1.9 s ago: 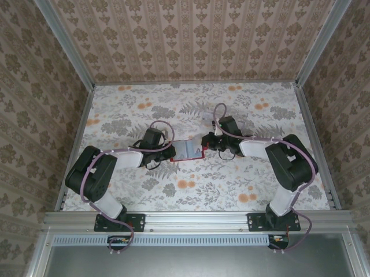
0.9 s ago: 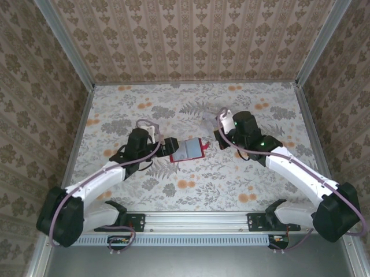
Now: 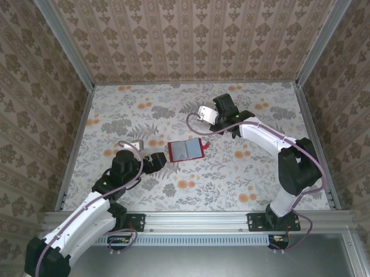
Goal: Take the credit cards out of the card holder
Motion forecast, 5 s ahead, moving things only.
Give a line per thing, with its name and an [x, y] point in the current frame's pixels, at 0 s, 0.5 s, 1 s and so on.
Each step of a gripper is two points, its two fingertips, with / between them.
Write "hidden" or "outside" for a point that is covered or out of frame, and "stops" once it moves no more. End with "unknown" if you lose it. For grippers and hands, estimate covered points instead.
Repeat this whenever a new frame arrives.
robot's left gripper: [148, 157]/[164, 155] [147, 159]/[163, 156] [148, 160]/[163, 157] [147, 159]/[163, 156] [147, 160]/[163, 156] [147, 160]/[163, 156] [147, 160]/[163, 157] [149, 160]/[165, 156] [153, 158]/[169, 154] [161, 154]/[173, 150] [166, 154]/[176, 150]
robot's right gripper: [212, 121]/[213, 120] [213, 120]/[213, 119] [213, 120]/[213, 120] [214, 120]/[215, 117] [216, 117]/[218, 114] [217, 116]/[219, 113] [215, 106]/[219, 102] [211, 111]/[222, 109] [206, 119]/[221, 123] [199, 142]/[205, 142] [200, 148]/[201, 149]

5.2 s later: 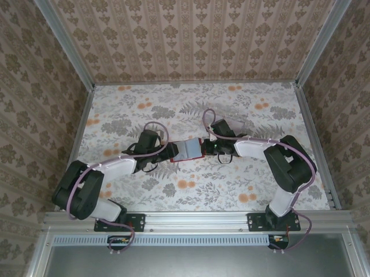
robot's left gripper: [167, 153]/[176, 150] [172, 153]/[181, 150] [173, 153]/[182, 150] [177, 152]/[186, 150] [174, 151]/[184, 148] [172, 154]/[182, 151] [177, 153]/[186, 150] [177, 151]/[192, 147] [174, 148]/[188, 145] [175, 150]/[177, 149] [174, 152]/[177, 152]
robot's right gripper: [202, 150]/[202, 150] [203, 153]/[203, 153] [202, 152]/[202, 152] [201, 152]/[202, 152] [201, 152]/[202, 152] [201, 152]/[202, 152] [201, 152]/[201, 152] [201, 152]/[201, 152] [201, 146]/[202, 146] [190, 145]/[192, 145] [185, 147]/[187, 147]

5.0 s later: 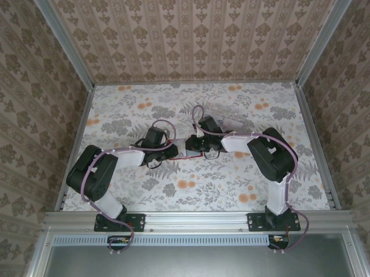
pale lavender credit card: [180, 148] [180, 148] [181, 148] [183, 147] [183, 147] [183, 147] [186, 146] [185, 146] [184, 146] [188, 145] [195, 142]
robot's right gripper: [185, 147]/[187, 147] [184, 148]/[186, 149] [185, 148]/[185, 148] [189, 147]/[189, 147] [188, 146]/[188, 146] [188, 147]/[188, 147] [192, 145]/[192, 145] [188, 144]/[190, 145] [188, 145]/[188, 145] [192, 145]/[193, 145] [197, 144]/[197, 144]

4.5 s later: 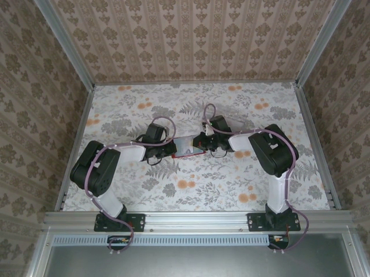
pale lavender credit card: [188, 145] [196, 141] [204, 137] hidden hidden hidden hidden hidden hidden hidden hidden
robot's left gripper: [175, 150]/[175, 150] [175, 150]/[175, 150] [174, 150]/[174, 150] [162, 138]/[174, 136] [149, 149]/[166, 146] [147, 152]/[163, 149] stops
robot's right gripper: [192, 145]/[193, 145] [198, 144]/[198, 144] [207, 138]/[207, 138] [217, 123]/[217, 123] [210, 115]/[211, 115] [213, 118]/[213, 118] [212, 118]/[213, 117] [212, 119]/[213, 119] [214, 118]/[214, 118] [217, 117]/[220, 112] [218, 114]/[222, 109]

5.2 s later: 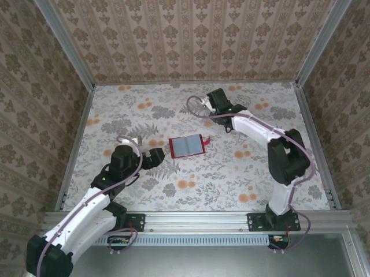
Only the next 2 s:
robot's left gripper: [145, 154]/[161, 151] [144, 153]/[161, 149] [131, 135]/[152, 131] [96, 137]/[117, 131] [104, 137]/[124, 133]
robot's right gripper: [219, 112]/[224, 107] [225, 114]/[245, 108] [239, 130]/[262, 127] [254, 128]/[277, 130] [258, 128]/[279, 132]

